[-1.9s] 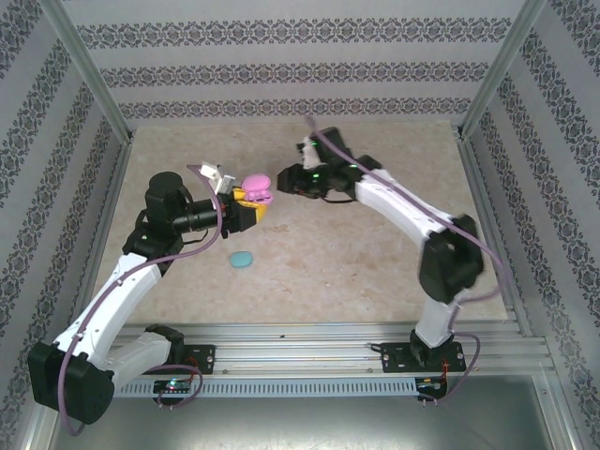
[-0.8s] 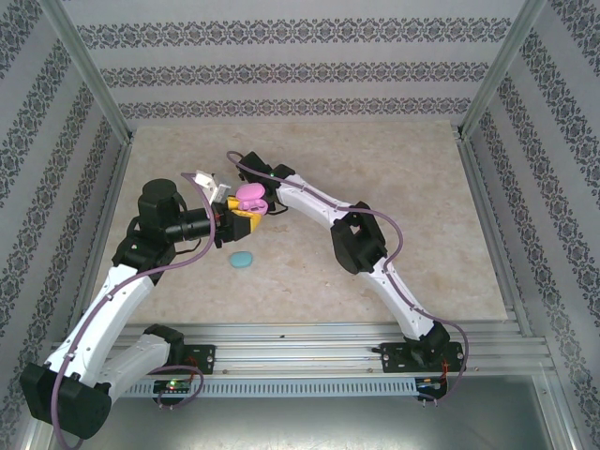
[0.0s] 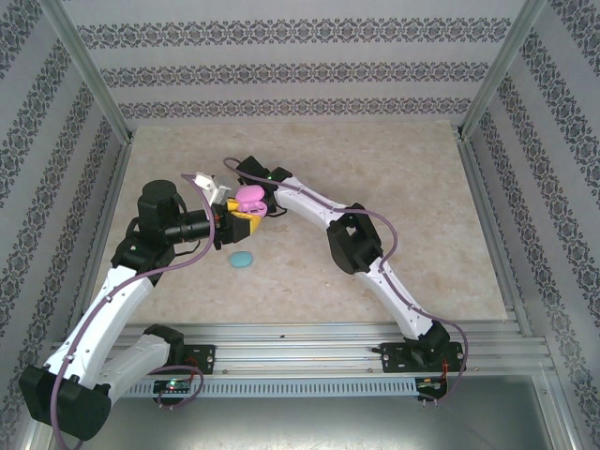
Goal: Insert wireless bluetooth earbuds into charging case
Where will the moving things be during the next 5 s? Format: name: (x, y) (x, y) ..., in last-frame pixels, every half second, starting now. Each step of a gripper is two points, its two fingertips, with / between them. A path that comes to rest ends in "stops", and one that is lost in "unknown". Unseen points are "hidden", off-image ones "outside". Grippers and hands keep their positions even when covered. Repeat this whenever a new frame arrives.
pink charging case: (250, 200) (254, 196) (266, 188) (276, 184) (278, 184) (280, 184) hidden hidden hidden (283, 183) (282, 184)
robot's left gripper: (255, 211)/(259, 219) (256, 208)/(260, 217) (269, 196)/(273, 204) (281, 189)/(286, 199) stops
robot's right gripper: (244, 216)/(248, 215) (284, 220)/(288, 220) (320, 196)/(324, 196) (304, 177)/(309, 177) (280, 183)/(284, 183) (277, 185)/(281, 185) (273, 187)/(279, 186) (270, 189)/(280, 187) (270, 190)/(281, 188) (295, 162)/(306, 162) (324, 176)/(333, 178)

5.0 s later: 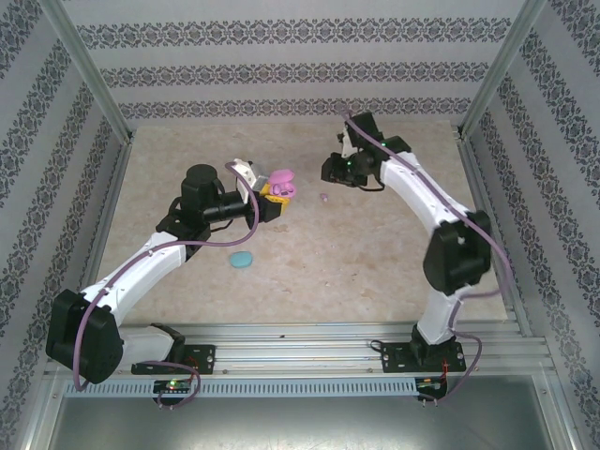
robot's right gripper: (324, 177)/(333, 179) (315, 175)/(324, 177) (316, 194)/(325, 195) (316, 202)/(325, 204) (316, 201)/(326, 206) (315, 199)/(323, 204) (317, 199)/(322, 202) (315, 201)/(319, 203) (318, 184)/(323, 183) (309, 193)/(314, 191) (293, 189)/(297, 186)

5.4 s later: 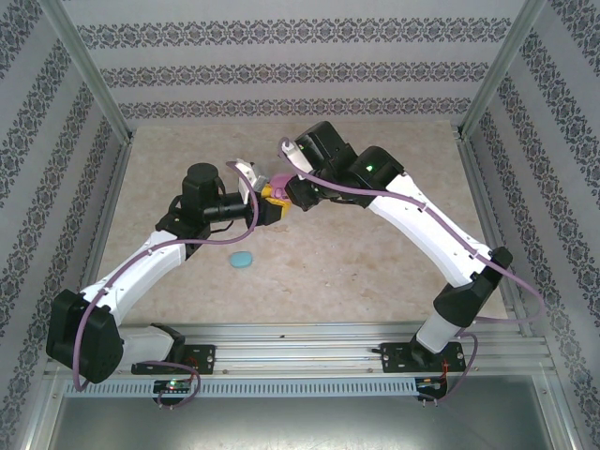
pink charging case: (283, 188) (283, 188) (283, 188) (284, 188) (285, 189) (287, 188) (291, 183) (293, 177) (293, 172) (293, 170) (295, 183)
robot's left gripper: (286, 195)/(291, 204) (286, 195)/(291, 205) (287, 196)/(291, 206) (286, 196)/(291, 206) (287, 196)/(291, 205) (290, 196)/(294, 205) (295, 186)/(299, 194) (296, 180)/(301, 187) (297, 175)/(302, 181) (295, 169)/(305, 185) (257, 157)/(278, 176)
robot's right gripper: (291, 192)/(295, 189) (287, 194)/(293, 190) (284, 197)/(293, 190) (284, 197)/(293, 190) (297, 180)/(307, 178) (291, 161)/(303, 164) (292, 172)/(304, 177) (288, 169)/(295, 176) (292, 163)/(295, 168) (294, 159)/(296, 165) (295, 173)/(299, 177)

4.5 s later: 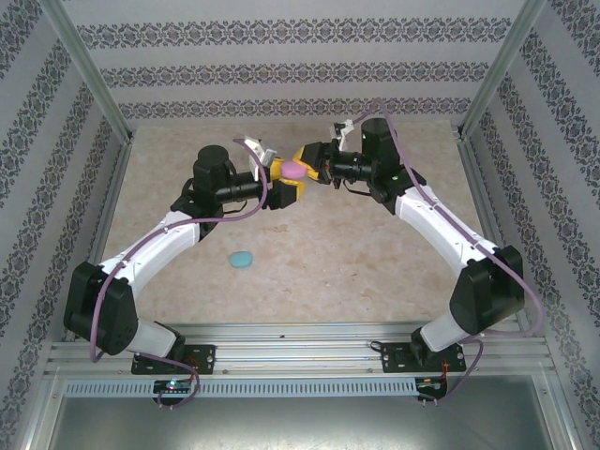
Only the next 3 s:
pink charging case: (293, 170) (295, 183) (297, 194) (296, 200) stops
robot's left gripper: (295, 169)/(305, 185) (256, 158)/(278, 176) (236, 184)/(261, 196) (218, 188)/(246, 196) (184, 206)/(215, 207) (181, 222)/(212, 222) (177, 206)/(208, 205)
robot's right gripper: (294, 159)/(296, 165) (295, 173)/(299, 178) (296, 186)/(301, 190) (313, 176)/(325, 183) (385, 181)/(415, 191) (398, 205)/(429, 210) (392, 204)/(425, 207)

